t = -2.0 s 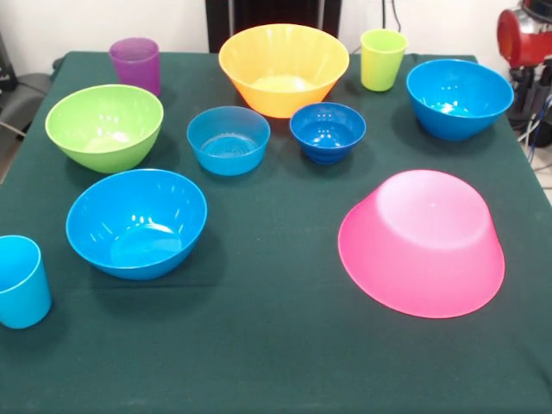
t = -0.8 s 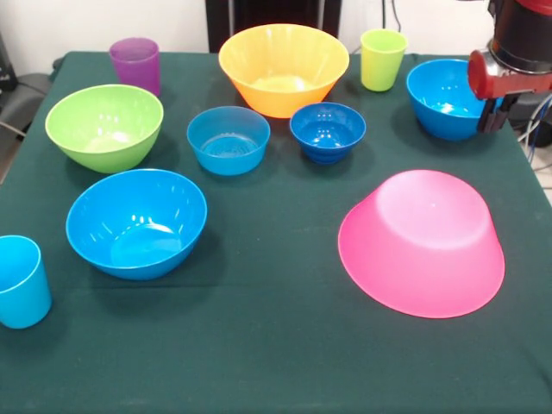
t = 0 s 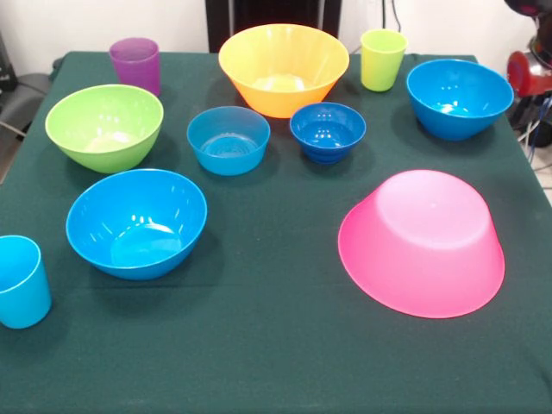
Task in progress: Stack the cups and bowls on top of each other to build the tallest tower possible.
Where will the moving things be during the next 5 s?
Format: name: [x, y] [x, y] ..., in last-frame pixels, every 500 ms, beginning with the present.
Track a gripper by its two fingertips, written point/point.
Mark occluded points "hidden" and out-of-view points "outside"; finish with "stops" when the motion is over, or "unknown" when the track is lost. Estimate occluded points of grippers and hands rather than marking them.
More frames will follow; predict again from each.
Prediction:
large pink bowl: [421, 244] [421, 244] [421, 244] [421, 244] [421, 244] [421, 244] [421, 244] [421, 244] [421, 244] [416, 246] [401, 250]
gripper: [531, 122]/[531, 122] outside outside outside [533, 188]/[533, 188] [524, 201]/[524, 201] [525, 206]/[525, 206] [519, 209]/[519, 209] [508, 212]/[508, 212] [494, 214]/[494, 214] [485, 217]/[485, 217]

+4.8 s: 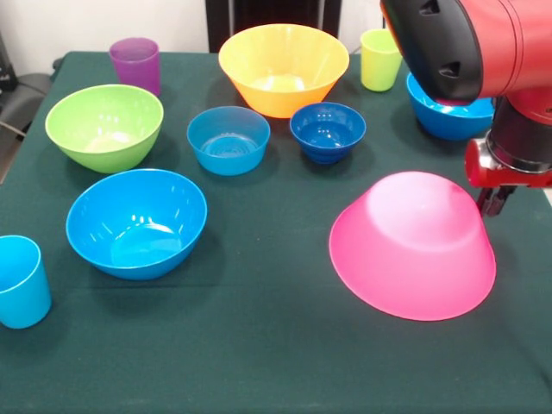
large pink bowl: [412, 247] [384, 255] [357, 264] [349, 267] [346, 268] [341, 271] [327, 279] [314, 285] stops
gripper: [491, 215]/[491, 215] [466, 224]/[466, 224] [431, 231]/[431, 231] [423, 232]/[423, 232] [423, 232]/[423, 232] [420, 235]/[420, 235] [403, 245]/[403, 245] [396, 251]/[396, 251] [398, 253]/[398, 253] [410, 252]/[410, 252] [454, 251]/[454, 251]

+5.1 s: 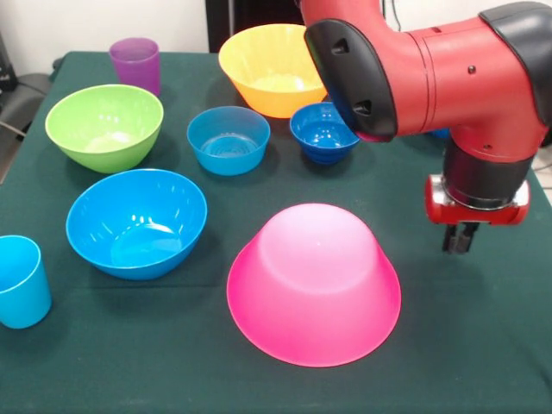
gripper: [460, 252]/[460, 252] [486, 275]/[486, 275] [490, 301]/[490, 301] [491, 321]/[491, 321] [482, 353]/[482, 353] [438, 383]/[438, 383] [414, 388]/[414, 388] [414, 386]/[414, 386] [384, 389]/[384, 389] [343, 392]/[343, 392] [341, 389]/[341, 389]

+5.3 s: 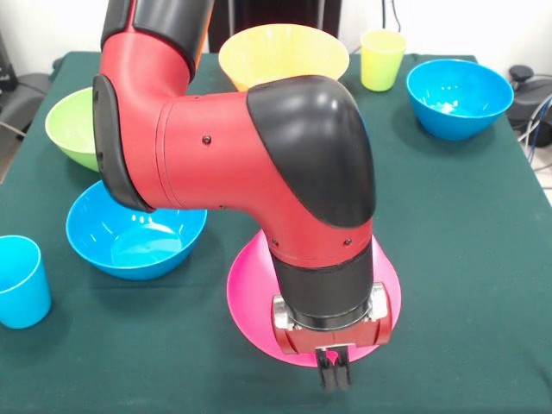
large pink bowl: [314, 285] [314, 285] [313, 283] [313, 283] [313, 283] [313, 280] [313, 271] [311, 259] [310, 252] stops
gripper: [341, 385]/[341, 385] [341, 381]/[341, 381] [334, 361]/[334, 361] [309, 344]/[309, 344] [299, 340]/[299, 340] [306, 330]/[306, 330] [304, 323]/[304, 323] [303, 308]/[303, 308] [304, 300]/[304, 300] stops

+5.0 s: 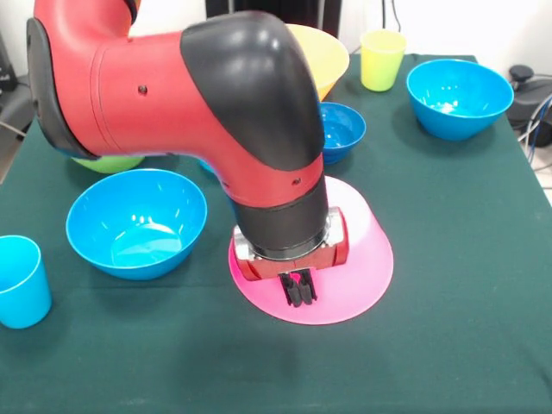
gripper: [307, 301]/[307, 301] [306, 309]/[306, 309] [329, 318]/[329, 318] [349, 306]/[349, 306] [375, 238]/[375, 238] [426, 133]/[426, 133] outside outside outside outside outside

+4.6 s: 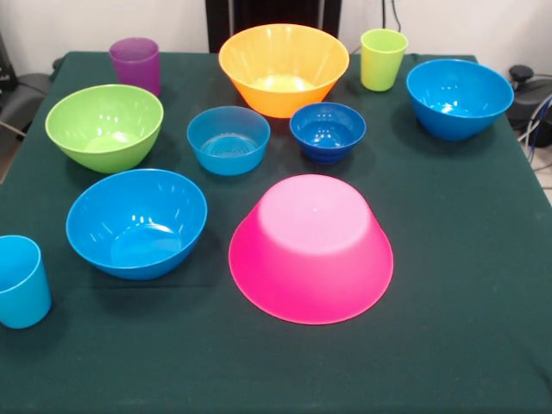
gripper: outside outside outside outside outside outside [271, 9]/[271, 9] [269, 29]/[269, 29] [278, 42]/[278, 42] [281, 53]/[281, 53] [279, 63]/[279, 63]

